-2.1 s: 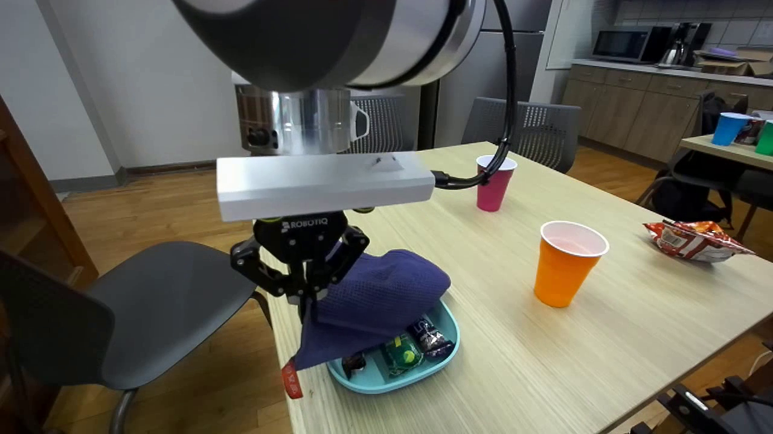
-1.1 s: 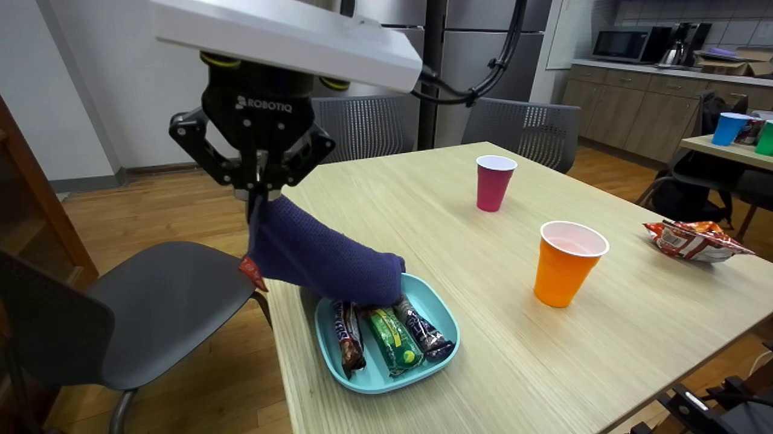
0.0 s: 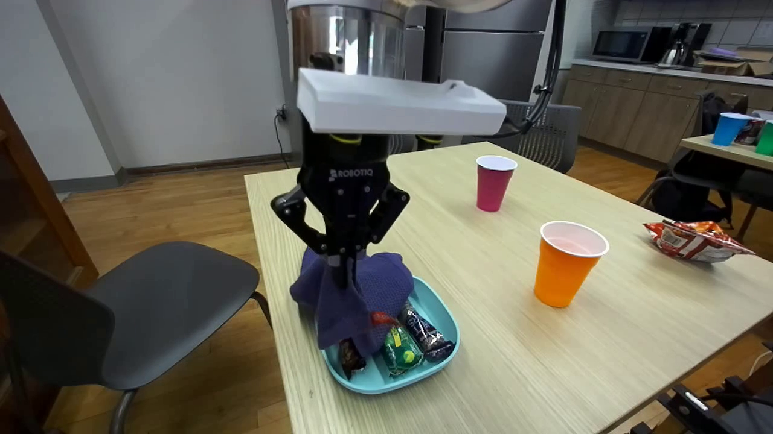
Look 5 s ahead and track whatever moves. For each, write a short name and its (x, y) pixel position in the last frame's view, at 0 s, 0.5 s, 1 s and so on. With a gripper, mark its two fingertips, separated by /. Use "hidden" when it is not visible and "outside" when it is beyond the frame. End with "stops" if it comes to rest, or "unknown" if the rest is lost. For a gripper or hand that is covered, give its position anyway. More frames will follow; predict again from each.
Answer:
dark blue towel: (353, 295) (354, 294) (363, 304) (369, 309) stops
gripper: (346, 280)/(343, 281) (369, 292)/(367, 293) (415, 301)/(413, 302) (441, 327)/(439, 328) (440, 294)/(413, 312) (442, 229)/(384, 248) (438, 247)/(376, 254) (436, 260)/(377, 255) (425, 273)/(370, 261) (425, 283)/(372, 268) (424, 289)/(372, 271)

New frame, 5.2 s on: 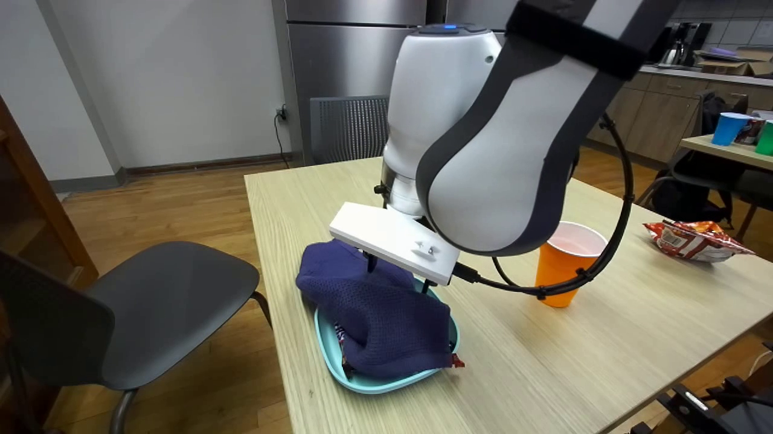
dark blue towel: (372, 310) (373, 310) (371, 311) (367, 313) (371, 318) (377, 323) (395, 321) (397, 325) stops
gripper: (423, 288)/(373, 270) (408, 283)/(387, 275) (392, 277)/(390, 276) (380, 253)/(378, 252) (390, 233)/(387, 233) (407, 250)/(404, 250) (435, 237)/(432, 237) (458, 244)/(429, 247) (466, 233)/(407, 238) (459, 222)/(399, 225) (460, 205)/(399, 202)

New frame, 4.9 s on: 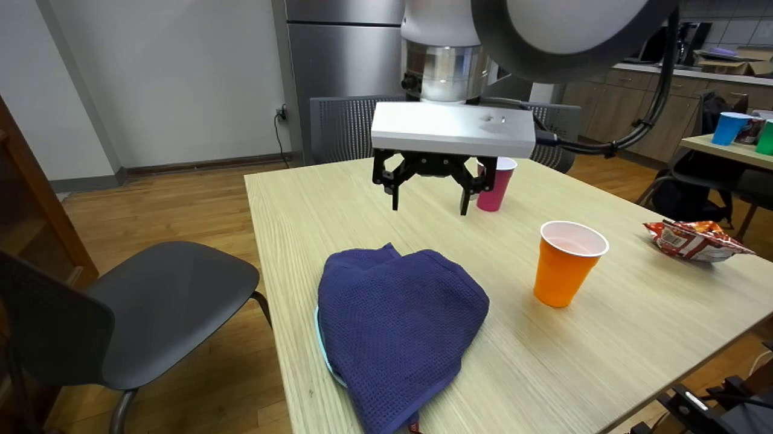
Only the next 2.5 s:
gripper: (459, 208)/(397, 206) (469, 183)/(409, 178) (486, 175)/(432, 175) (502, 167)/(454, 172) stops

